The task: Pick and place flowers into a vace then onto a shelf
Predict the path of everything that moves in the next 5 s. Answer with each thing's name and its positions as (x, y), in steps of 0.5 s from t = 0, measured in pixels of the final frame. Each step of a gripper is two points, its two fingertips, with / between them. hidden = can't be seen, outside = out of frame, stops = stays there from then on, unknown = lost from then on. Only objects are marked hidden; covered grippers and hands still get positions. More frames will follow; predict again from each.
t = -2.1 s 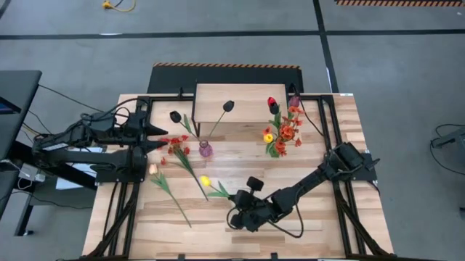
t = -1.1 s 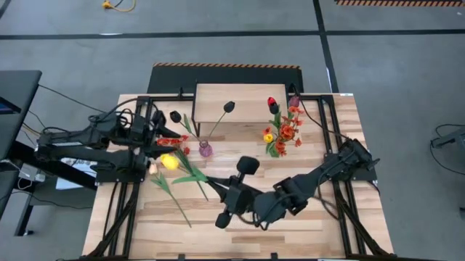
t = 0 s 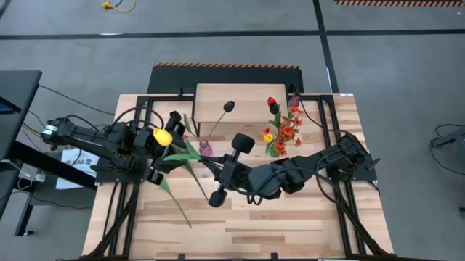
yellow tulip: (189, 154) (190, 151) (190, 149) (190, 149) (190, 148) (193, 140) (196, 133) (198, 127) (199, 125) (201, 125) (204, 127)
robot's left gripper: (192, 148)/(186, 161) (190, 139)/(186, 153) (193, 144)/(192, 145) (196, 149)/(195, 149) (190, 146)/(190, 146) (201, 132)/(201, 132) (199, 124)/(199, 124) (198, 124)/(198, 124) (198, 122)/(198, 122) stops
robot's right gripper: (200, 157)/(200, 157) (201, 154)/(201, 154) (201, 155)/(202, 153) (203, 159)/(205, 155) (210, 180)/(211, 176) (225, 194)/(226, 189) (229, 222)/(230, 218) (237, 227)/(238, 223) stops

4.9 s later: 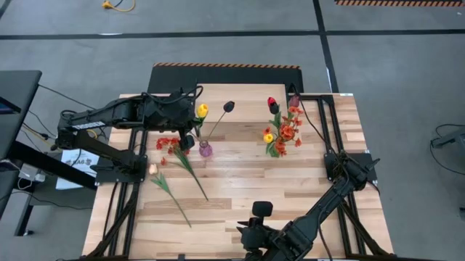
yellow tulip: (201, 125) (215, 134) (217, 138) stops
robot's left gripper: (201, 122)/(201, 122) (199, 119)/(201, 125) (199, 121)/(202, 129) (183, 116)/(184, 126) (167, 146)/(165, 157) (174, 181)/(171, 190) (177, 186)/(173, 196) (177, 191)/(174, 200) stops
robot's right gripper: (238, 226)/(238, 222) (238, 227)/(238, 223) (238, 227)/(239, 223) (236, 223)/(237, 220) (232, 210)/(234, 206) (231, 208)/(233, 205) (202, 209)/(204, 206) (181, 214)/(182, 211) (181, 219)/(182, 216) (183, 223)/(184, 220) (180, 225)/(181, 222)

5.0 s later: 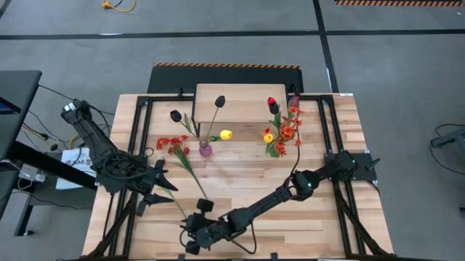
pale pink tulip: (169, 193) (169, 193) (168, 194) (168, 196) (169, 198) (179, 205) (190, 211) (198, 214) stops
robot's right gripper: (181, 226)/(182, 222) (180, 228)/(181, 224) (185, 221)/(186, 218) (188, 218)/(189, 216) (192, 214)/(192, 214) (205, 221)/(205, 221) (236, 224)/(236, 224) (233, 229)/(233, 229) (196, 224)/(197, 217) (199, 221)/(201, 212) (201, 217)/(203, 211)

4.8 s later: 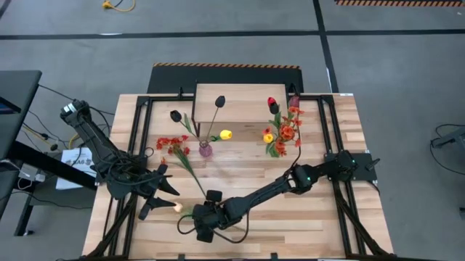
pale pink tulip: (198, 215) (201, 214) (199, 241) (190, 215) (181, 189) (179, 185) (179, 185) (178, 187) (170, 184) (171, 164) (170, 161)
robot's left gripper: (180, 195)/(177, 205) (180, 195)/(177, 205) (181, 191)/(179, 200) (183, 177)/(183, 187) (183, 180)/(182, 190) (182, 178)/(180, 189) (181, 180)/(179, 189) (182, 185)/(182, 185) (171, 181)/(171, 181) (170, 163)/(170, 163) (169, 161)/(169, 161)
robot's right gripper: (200, 219)/(202, 211) (205, 214)/(205, 214) (206, 238)/(206, 238) (187, 202)/(187, 202) (183, 185)/(183, 185) (184, 186)/(184, 186) (184, 187)/(184, 187) (184, 192)/(186, 187) (194, 218)/(197, 204) (193, 219)/(195, 209) (211, 229)/(210, 224)

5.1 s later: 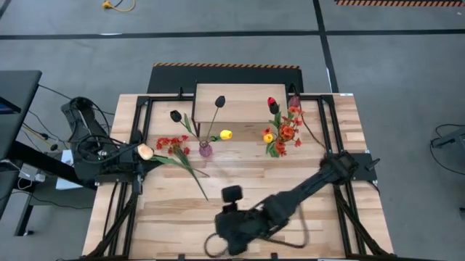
pale pink tulip: (169, 161) (169, 161) (168, 160) (166, 158) (164, 155) (161, 152) (166, 143) (171, 136) (182, 138) stops
robot's left gripper: (168, 160)/(168, 160) (168, 162)/(168, 162) (168, 162)/(168, 162) (164, 155)/(164, 155) (162, 159)/(162, 159) (162, 153)/(162, 153) (163, 144)/(163, 144) (173, 134)/(173, 134) (183, 137)/(183, 137) stops
robot's right gripper: (217, 224)/(216, 219) (237, 230)/(236, 225) (246, 252)/(242, 249) (270, 247)/(266, 243) (290, 218)/(287, 214) (284, 213)/(281, 208) (280, 215)/(278, 210) (274, 207)/(271, 202) (269, 198)/(267, 193) stops

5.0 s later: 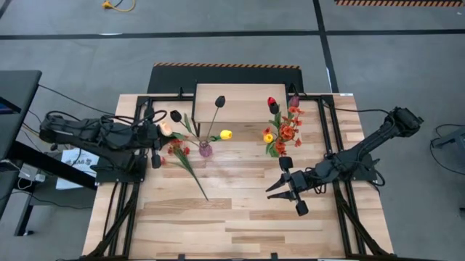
pale pink tulip: (181, 137) (182, 133) (184, 133) (187, 134) (189, 138) (205, 144) stops
robot's left gripper: (181, 135)/(181, 135) (180, 131)/(180, 131) (183, 130)/(183, 130) (187, 132)/(187, 132) (187, 132)/(189, 138) (189, 133)/(191, 143) (182, 134)/(183, 144) (165, 155)/(163, 165) (173, 166)/(171, 176) (177, 166)/(174, 174) (187, 169)/(183, 176)

